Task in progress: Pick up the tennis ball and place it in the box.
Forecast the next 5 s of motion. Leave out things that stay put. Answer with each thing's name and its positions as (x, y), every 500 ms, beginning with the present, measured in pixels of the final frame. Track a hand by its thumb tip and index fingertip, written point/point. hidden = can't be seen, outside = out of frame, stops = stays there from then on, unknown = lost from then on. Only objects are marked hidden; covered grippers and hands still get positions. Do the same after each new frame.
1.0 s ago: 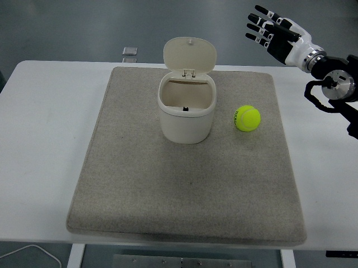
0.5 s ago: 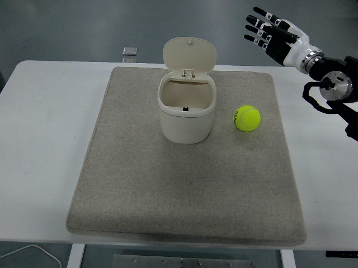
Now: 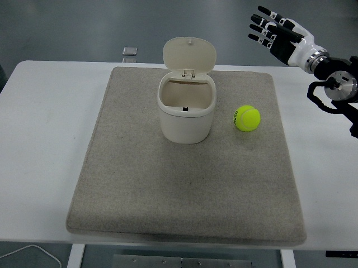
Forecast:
yellow tennis ball: (247, 118) (247, 118) (247, 118) (247, 118) (247, 118) (247, 118) (247, 118) (248, 117) (248, 118) (251, 117) (257, 107)
black and white robot hand: (268, 27)/(258, 8) (270, 30)/(261, 8) (259, 40)/(257, 16) (246, 60)/(248, 33) (251, 94)/(241, 61) (252, 126)/(237, 93) (247, 133)/(233, 101) (242, 131)/(230, 109) (242, 132)/(230, 111) (243, 132)/(232, 115) (249, 122)/(238, 107)

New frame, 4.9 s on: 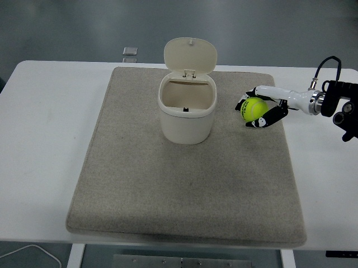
yellow tennis ball: (255, 110) (266, 95) (255, 71) (213, 73) (200, 73) (199, 79) (198, 87) (199, 95) (189, 108) (185, 114) (185, 114)
black and white robot hand: (246, 125)/(235, 109) (257, 111)/(245, 96) (246, 91)/(231, 75) (205, 93)/(190, 76) (191, 93)/(177, 76) (191, 98)/(177, 82) (189, 105)/(169, 80) (194, 109)/(171, 77) (206, 105)/(181, 73) (233, 93)/(211, 61) (246, 69)/(239, 41)

